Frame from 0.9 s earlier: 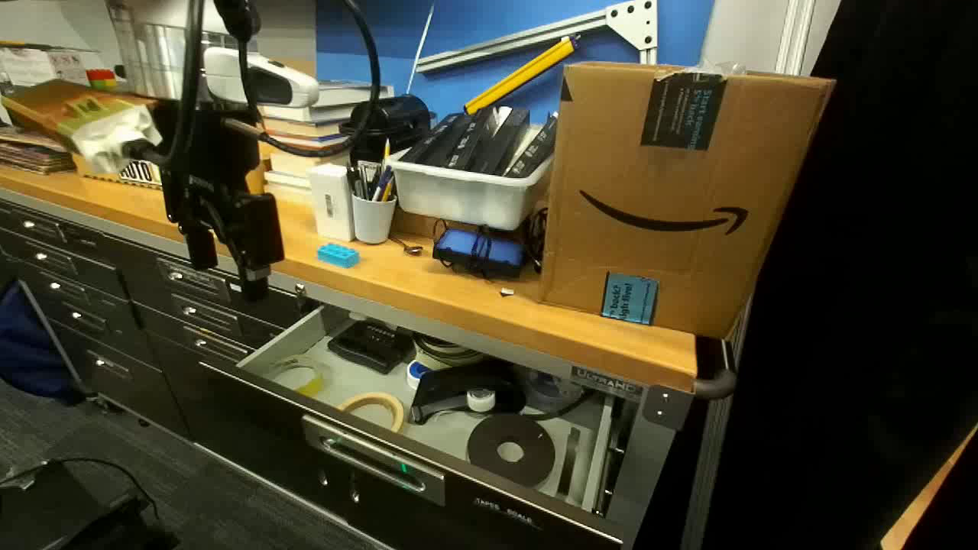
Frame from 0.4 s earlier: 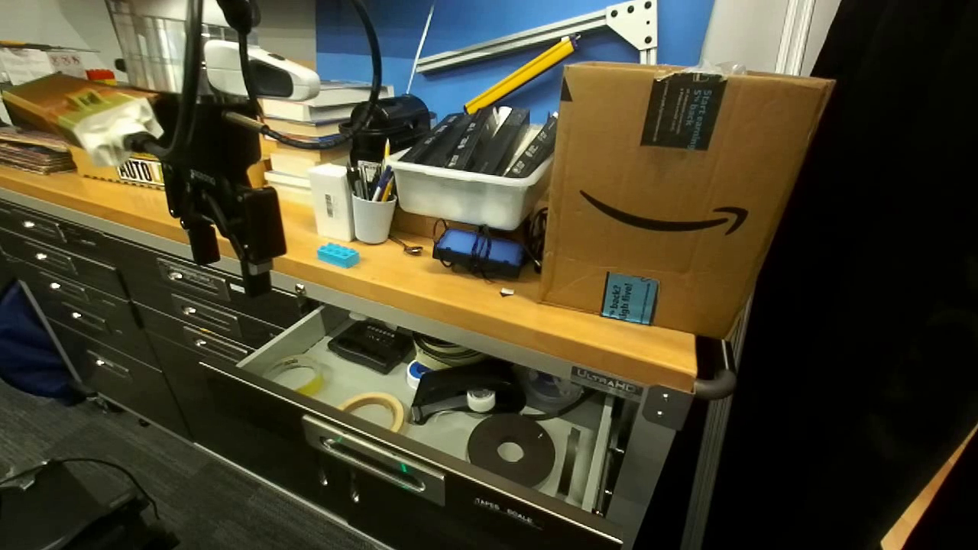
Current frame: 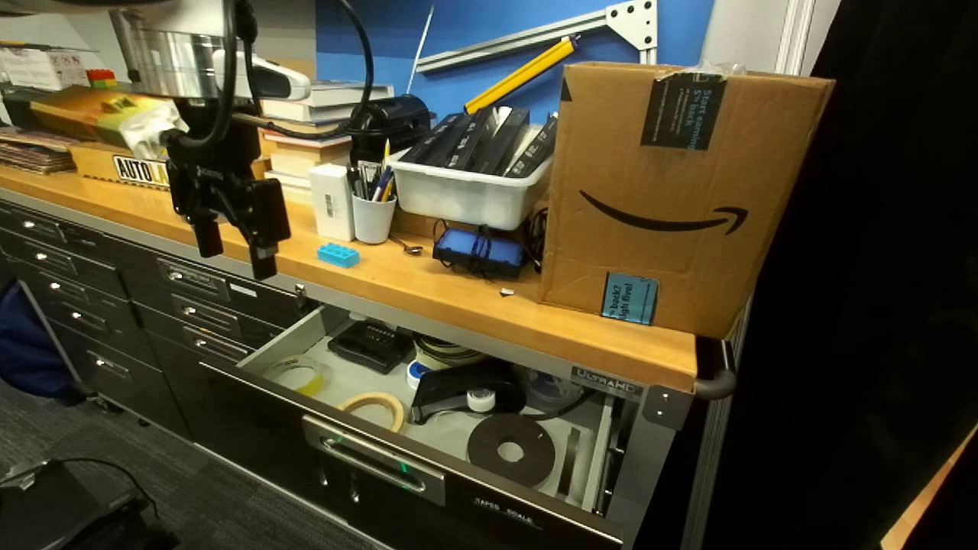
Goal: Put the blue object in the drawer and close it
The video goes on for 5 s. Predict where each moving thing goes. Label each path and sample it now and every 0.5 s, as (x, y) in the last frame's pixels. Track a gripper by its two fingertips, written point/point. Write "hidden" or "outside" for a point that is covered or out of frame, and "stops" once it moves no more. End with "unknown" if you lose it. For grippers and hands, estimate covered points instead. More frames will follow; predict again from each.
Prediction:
blue toy brick: (338, 255) (338, 255) (338, 255) (338, 255) (342, 258) (338, 291) (326, 338) (325, 385) (325, 388) (325, 388) (355, 365)
black drawer with metal handle: (423, 417) (423, 417) (423, 417) (423, 417) (423, 417) (423, 417) (423, 417) (423, 417) (423, 417) (423, 417) (446, 400)
gripper: (266, 277)/(216, 257) (295, 253)/(246, 243) (349, 253)/(305, 244) (370, 258)/(328, 248) (362, 266)/(331, 259) (359, 296)/(328, 285) (346, 355)/(319, 337) (344, 372)/(307, 346) (315, 422)/(268, 391) (290, 485)/(241, 450) (327, 455)/(293, 420)

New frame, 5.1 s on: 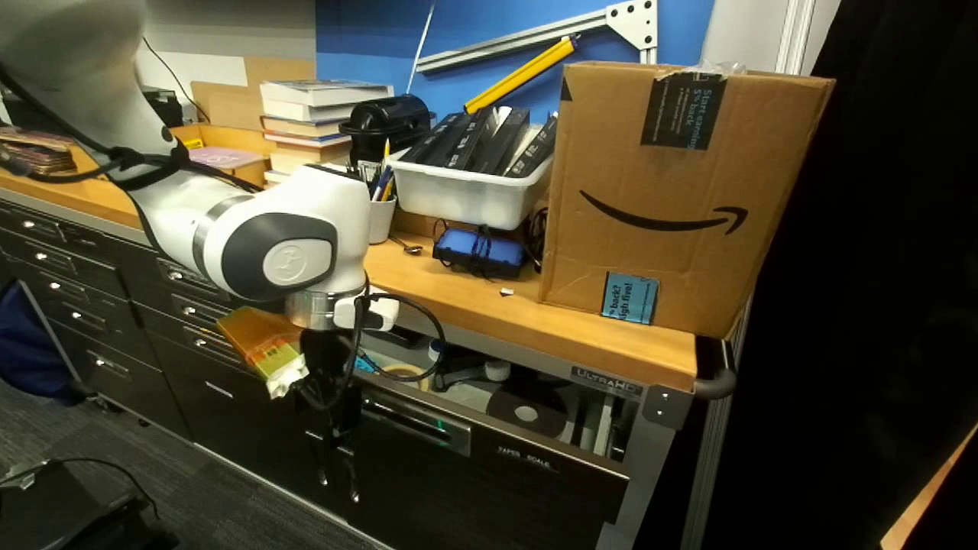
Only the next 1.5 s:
blue toy brick: (359, 362) (381, 335) hidden hidden
black drawer with metal handle: (449, 397) (460, 376) (463, 367) (463, 367)
gripper: (333, 446)/(300, 412) (377, 393)/(348, 367) (410, 377)/(387, 354) (353, 363)/(326, 342)

